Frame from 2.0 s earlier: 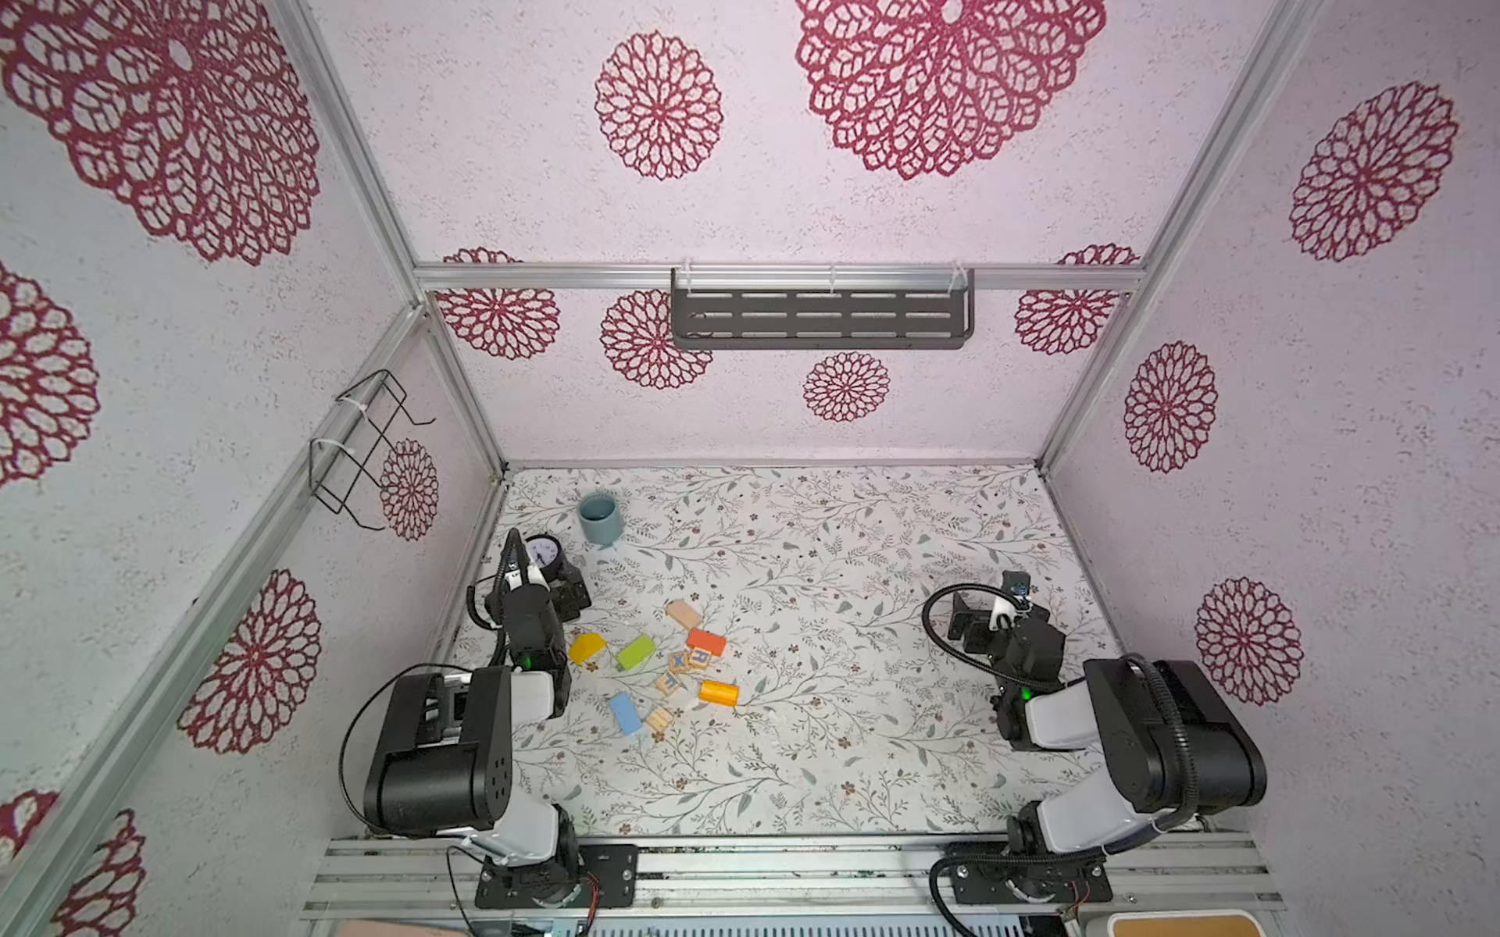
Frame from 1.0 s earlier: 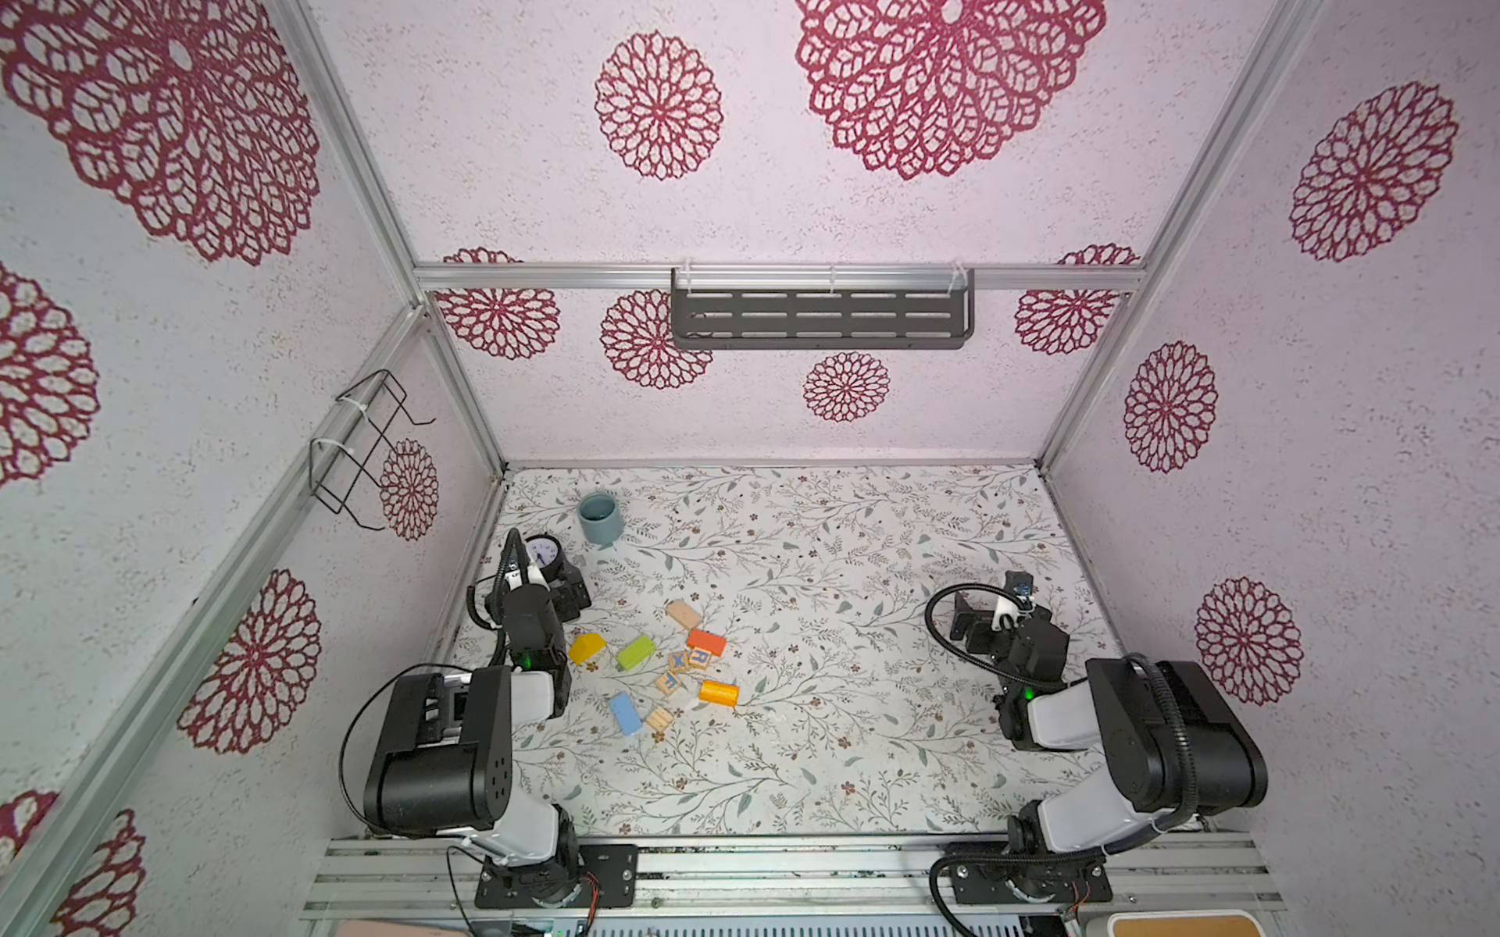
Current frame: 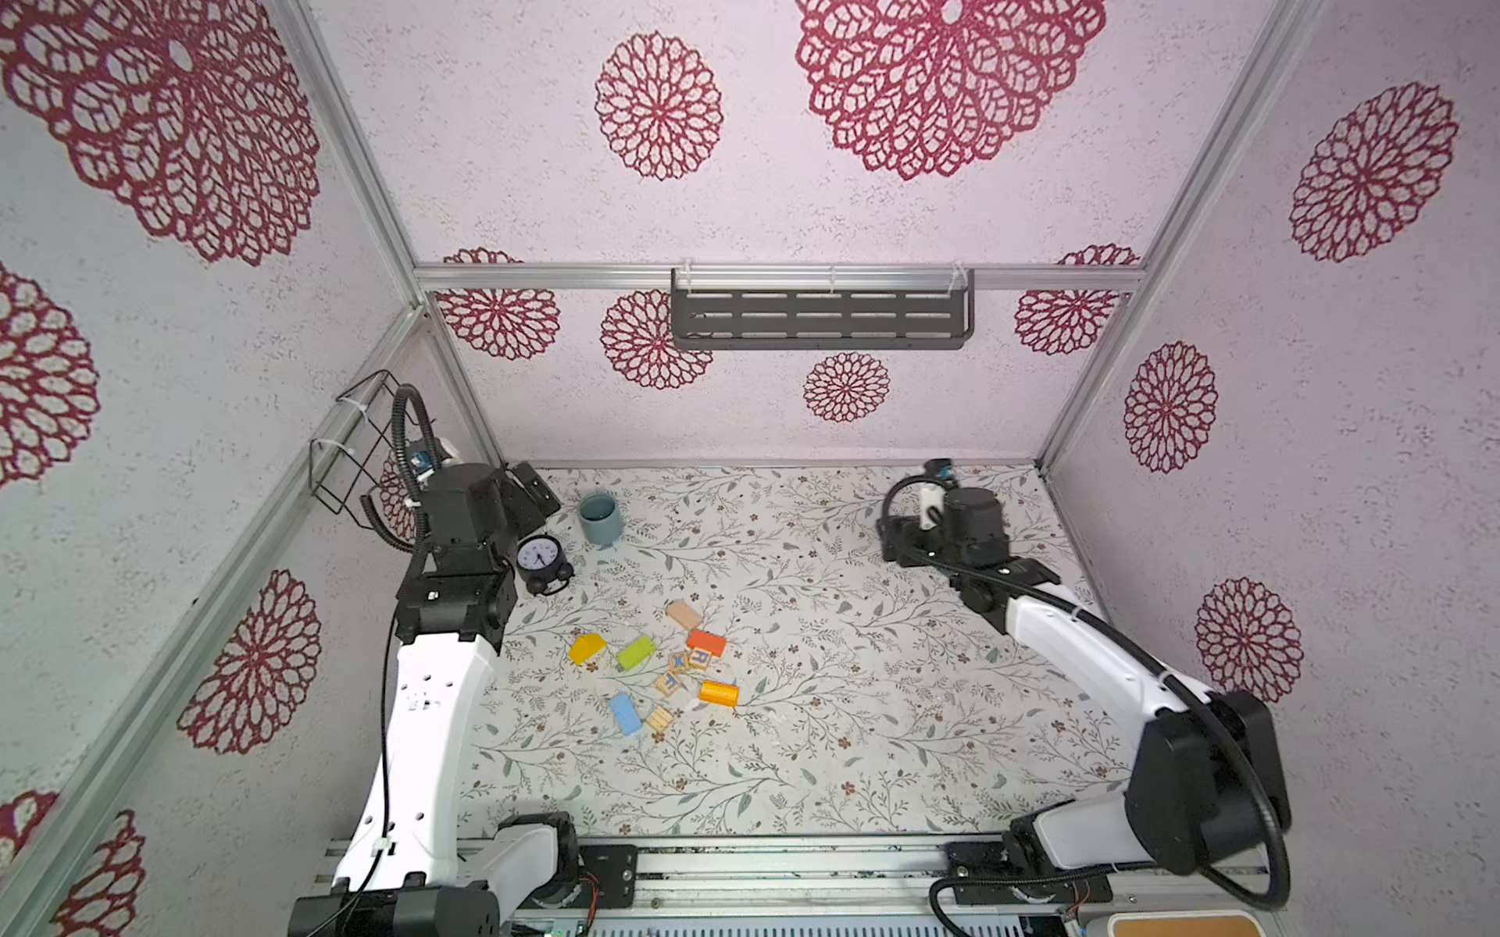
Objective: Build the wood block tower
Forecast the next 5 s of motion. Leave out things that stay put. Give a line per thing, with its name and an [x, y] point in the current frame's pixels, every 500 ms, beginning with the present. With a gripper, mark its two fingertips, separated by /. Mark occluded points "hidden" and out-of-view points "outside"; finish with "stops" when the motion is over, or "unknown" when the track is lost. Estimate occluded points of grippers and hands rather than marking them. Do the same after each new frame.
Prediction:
robot's left gripper: [471, 510]/[531, 471] [496, 626]/[553, 581] [513, 667]/[565, 620] [515, 660]/[568, 614] [515, 662]/[568, 616] [513, 659]/[569, 615] [557, 643]/[616, 609] [621, 622]/[682, 604] [635, 621]/[695, 606] stops
robot's right gripper: [878, 524]/[923, 522] [733, 597]/[761, 580] [681, 613]/[708, 588] [670, 624]/[692, 605] [680, 620]/[693, 609] [689, 618]/[703, 607] [739, 605]/[753, 595] [820, 626]/[837, 621] [853, 624]/[871, 624] stops

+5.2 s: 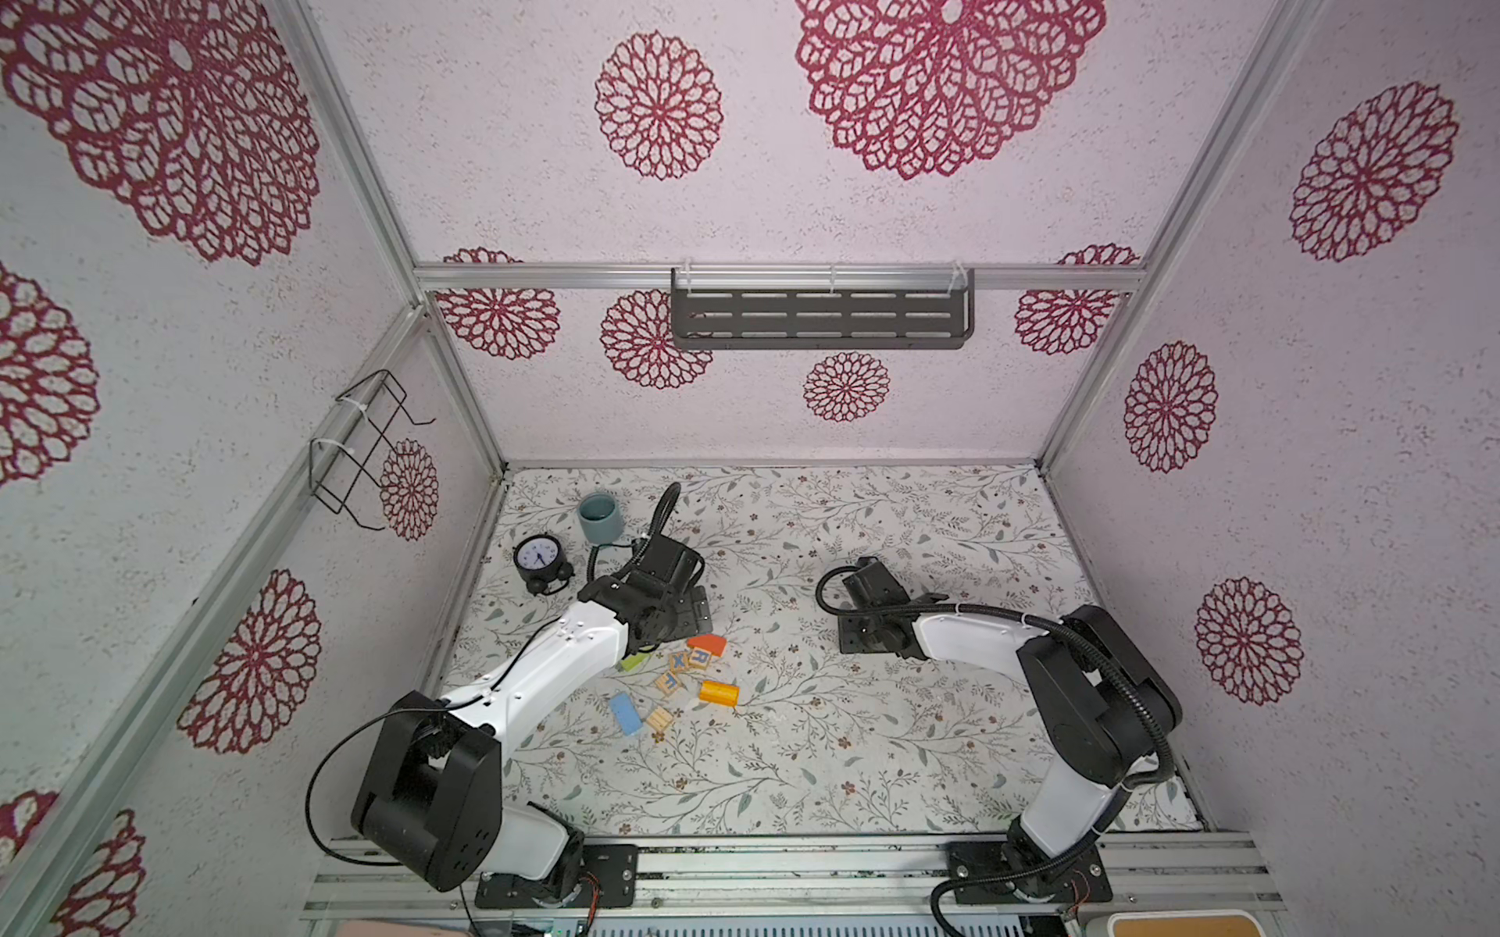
robot's left gripper: [640, 628]/[698, 614] [621, 623]/[682, 607] [572, 663]/[632, 632] [540, 678]/[598, 638] [518, 664]/[580, 623] [516, 664]/[578, 624] [517, 663]/[579, 624] [517, 663]/[579, 624] [518, 664]/[580, 624] [525, 661]/[588, 624] [566, 621]/[629, 594]
robot's right gripper: [843, 633]/[874, 633] [829, 615]/[858, 611] [751, 617]/[765, 609] [693, 631]/[714, 620] [660, 648]/[685, 636] [665, 654]/[687, 643] [663, 663]/[684, 652] [666, 668]/[690, 655] [670, 666]/[688, 656] [677, 663]/[692, 655] [727, 615]/[744, 609]

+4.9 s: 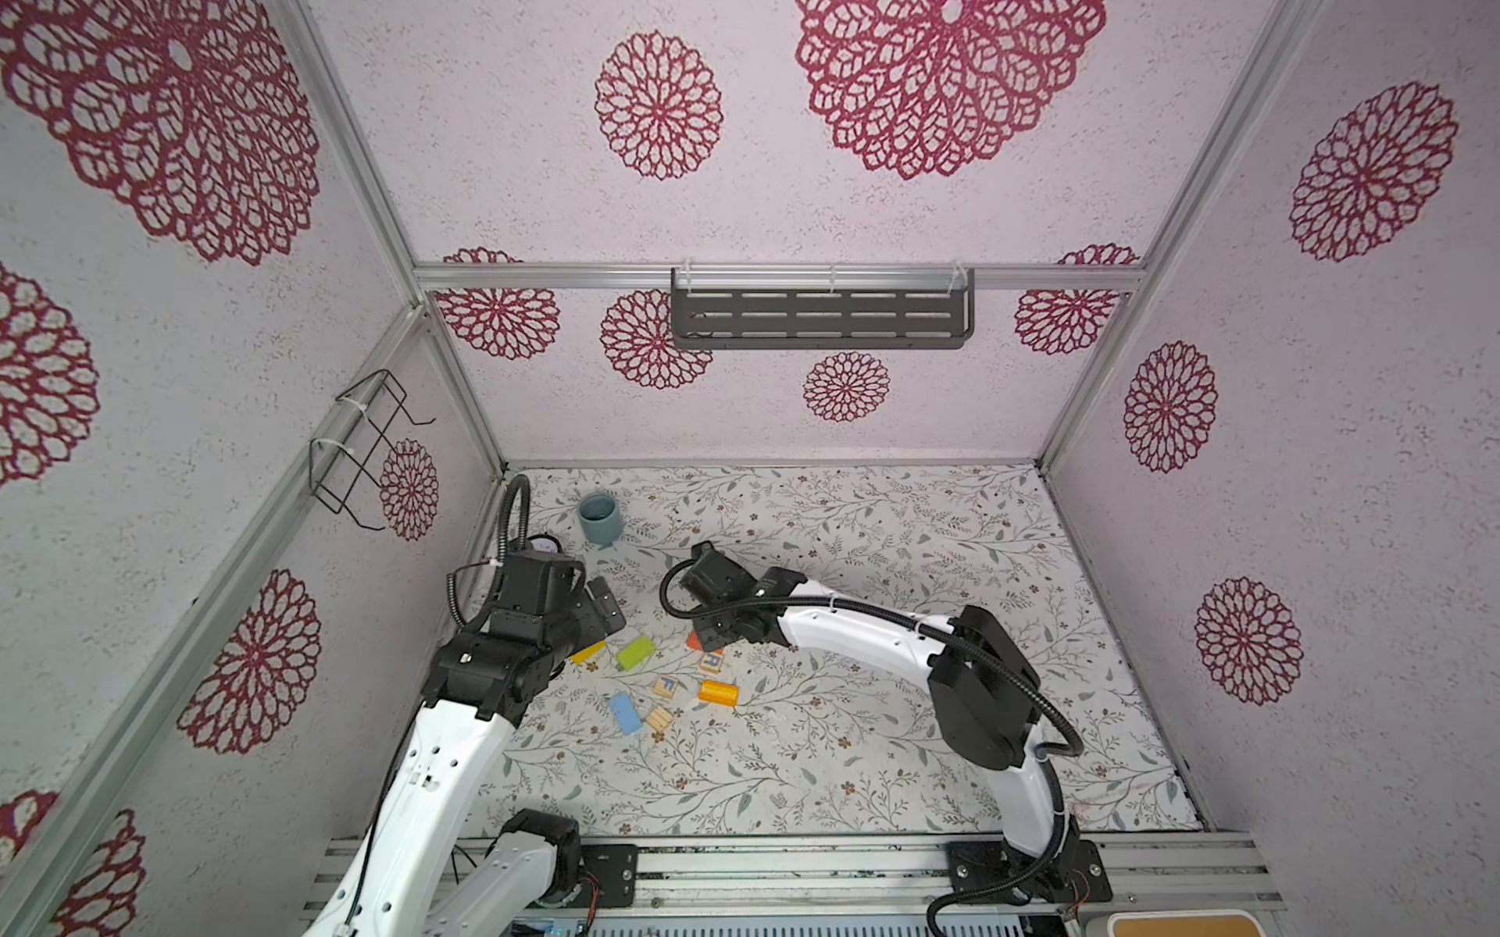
robot's left gripper: [548, 630]/[611, 598] [636, 595]/[698, 577] [683, 592]/[742, 580] [687, 592]/[745, 581] [688, 596]/[745, 585] [685, 605]/[742, 594] [684, 608]/[741, 598] [683, 608]/[740, 598] [664, 627]/[708, 619] [679, 656]/[716, 652] [695, 662]/[728, 660]
robot's right gripper: [709, 623]/[725, 617] [812, 604]/[830, 602] [850, 609]/[867, 608] [847, 605]/[864, 605] [847, 607]/[864, 606] [848, 612]/[865, 611] [849, 617]/[865, 616] [843, 619]/[870, 617] [839, 606]/[871, 604] [841, 605]/[880, 601] [853, 610]/[892, 608]

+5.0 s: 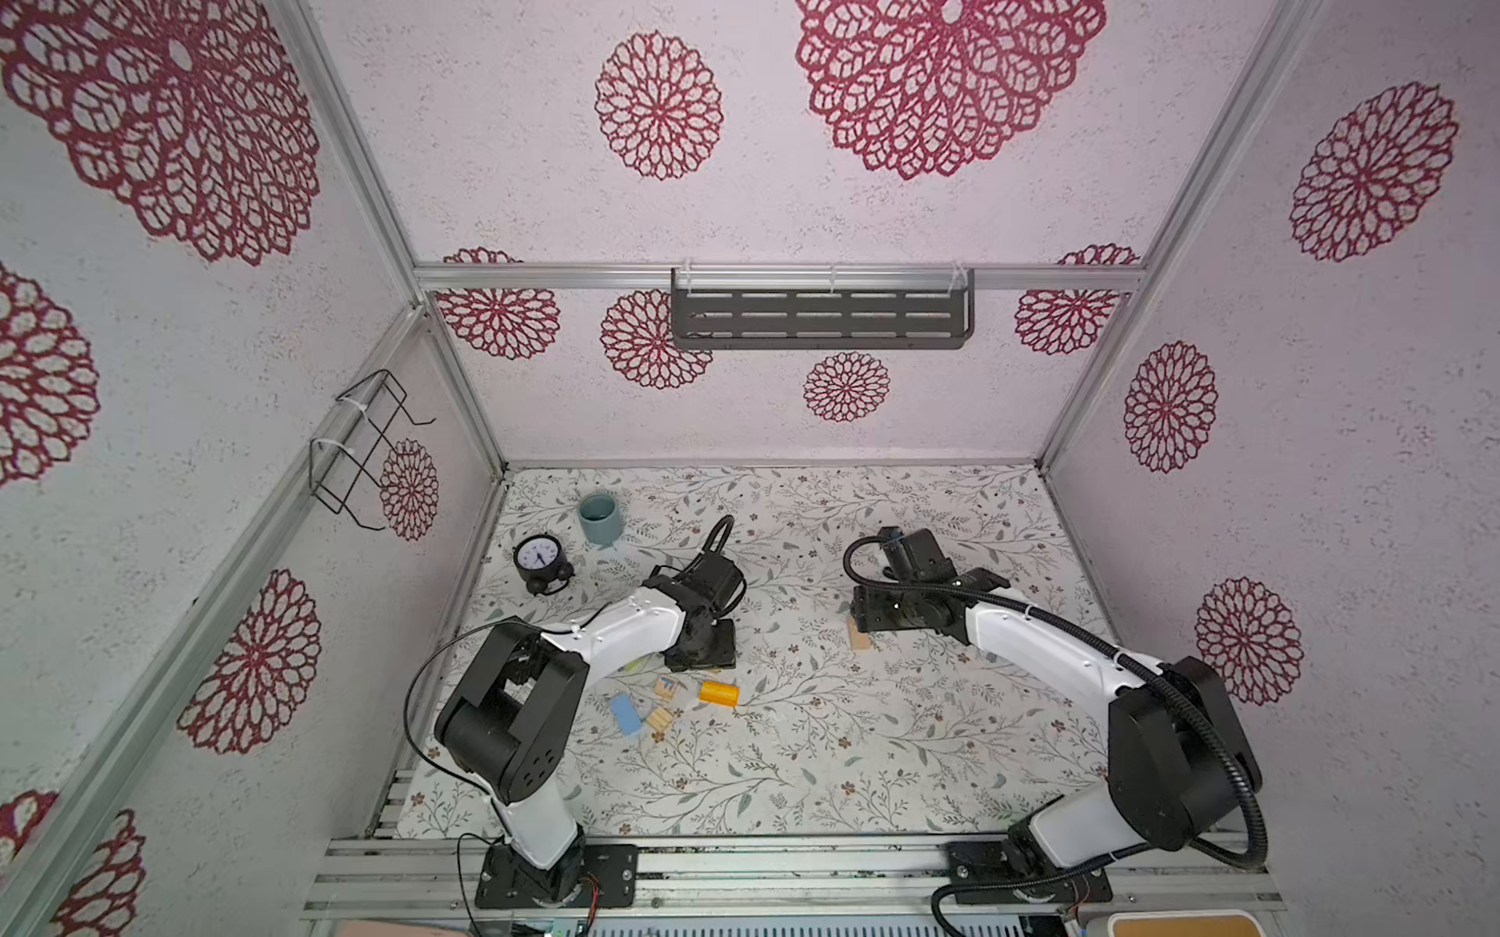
robot's left gripper: [696, 661]/[728, 659] [700, 662]/[728, 660] [703, 663]/[723, 663] [723, 649]/[742, 649] [773, 620]/[793, 620] [811, 627]/[831, 627] [839, 637]/[858, 636] [846, 638]/[865, 636] stops
robot's right gripper: [853, 611]/[893, 609] [856, 612]/[896, 611] [858, 608]/[897, 607] [865, 601]/[915, 603] [912, 601]/[966, 618] [948, 601]/[999, 630] [962, 602]/[1010, 637] stops

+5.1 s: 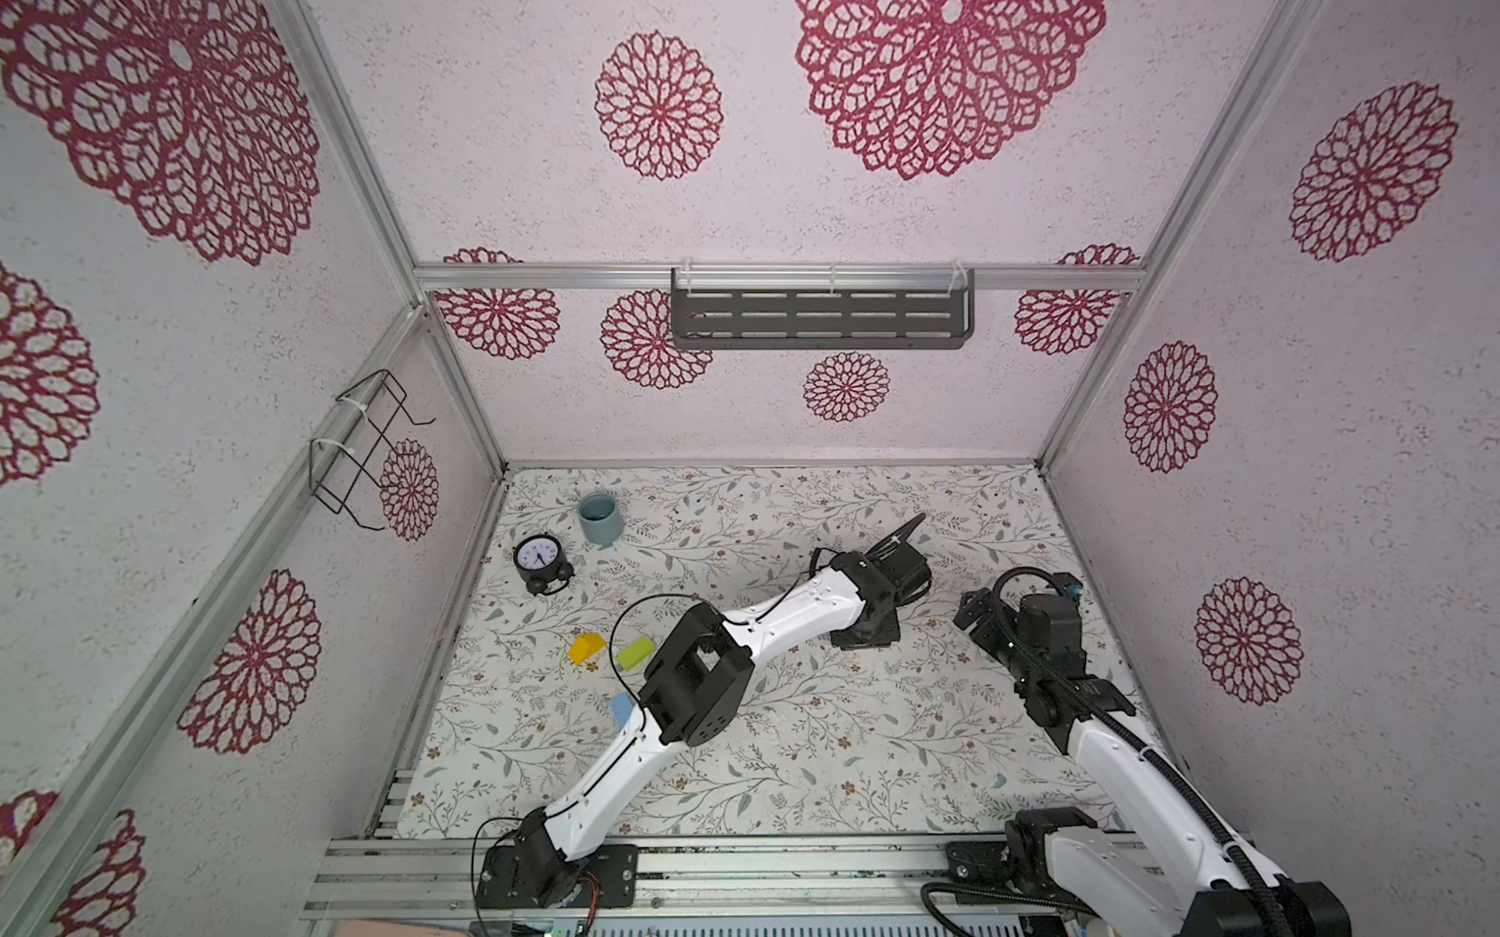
robot's left gripper: [855, 639]/[874, 637] [853, 638]/[872, 636] [850, 636]/[869, 635] [851, 635]/[872, 633] [842, 634]/[879, 631] [813, 640]/[868, 638] [801, 632]/[832, 629] [816, 625]/[818, 625] [832, 629]/[833, 629] [839, 631]/[841, 631] [843, 637]/[845, 636]
robot's right gripper: [966, 597]/[1011, 634] [965, 596]/[1010, 633] [964, 597]/[1010, 633] [964, 597]/[1009, 634] [961, 598]/[1006, 634] [959, 595]/[1007, 625] [947, 611]/[983, 630] [918, 630]/[925, 632] [887, 629]/[892, 631] [873, 627]/[878, 629] [869, 626]/[874, 628]

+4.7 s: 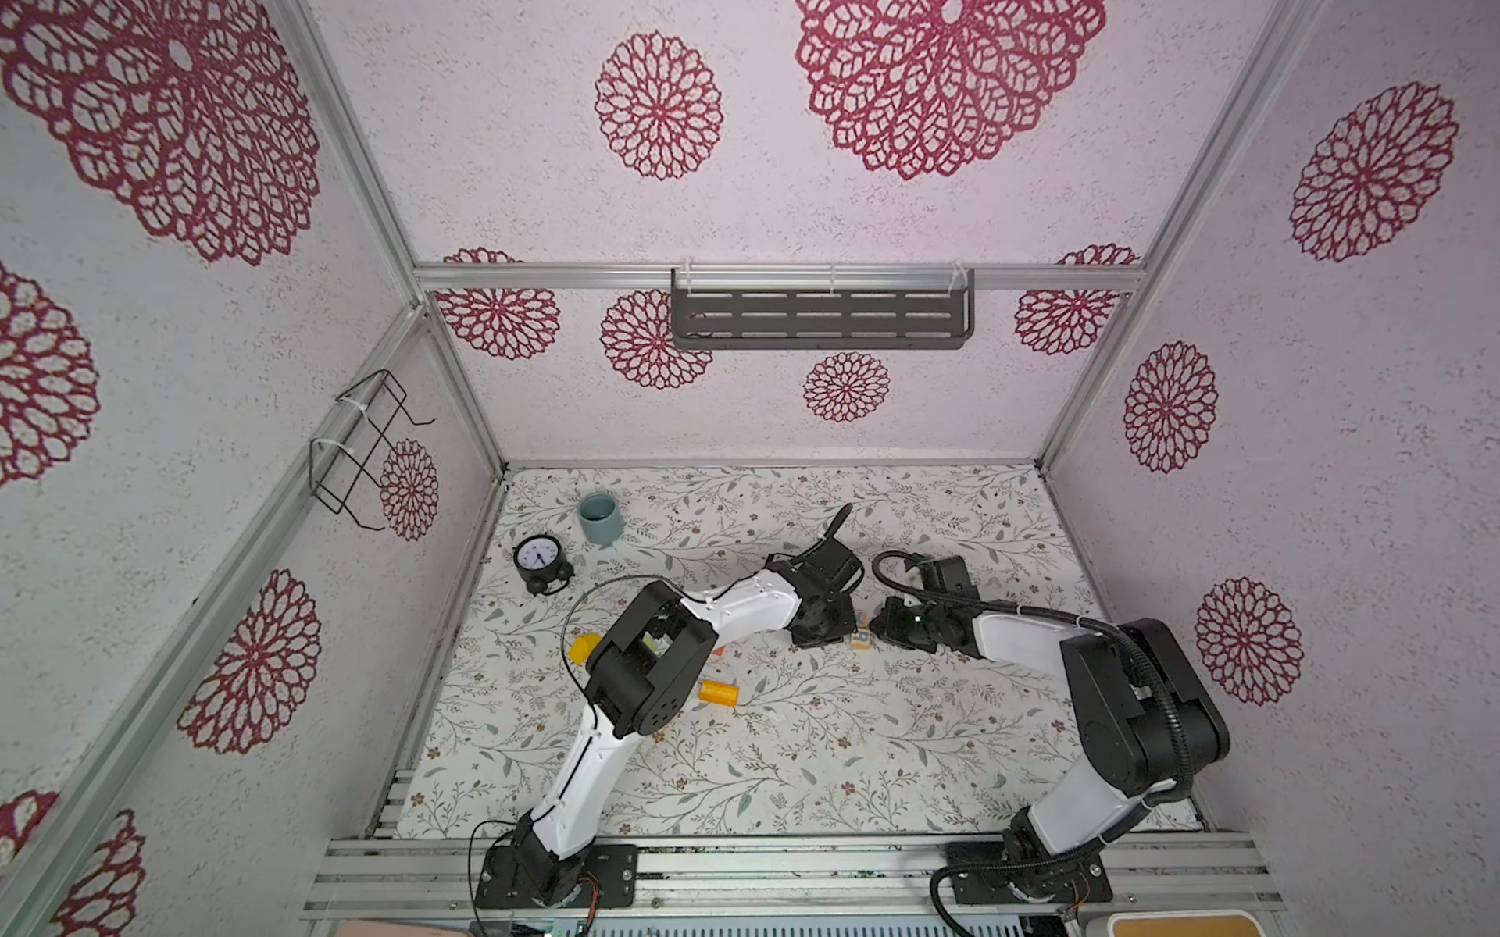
robot's left gripper: [840, 635]/[842, 635] [843, 637]/[845, 636] [841, 639]/[843, 639] [842, 642]/[843, 642] [843, 643]/[845, 643] [846, 646]/[847, 645] [848, 645]/[850, 645] [848, 642]/[850, 642] [821, 626]/[823, 626] [695, 602]/[751, 580] [596, 624]/[652, 591]
robot's right gripper: [870, 626]/[874, 628] [869, 626]/[874, 628] [872, 629]/[877, 631] [870, 626]/[875, 628] [871, 630]/[876, 632] [870, 629]/[874, 631] [869, 628]/[874, 630] [868, 624]/[875, 627] [871, 616]/[885, 621] [849, 591]/[873, 591] [750, 601]/[774, 589]

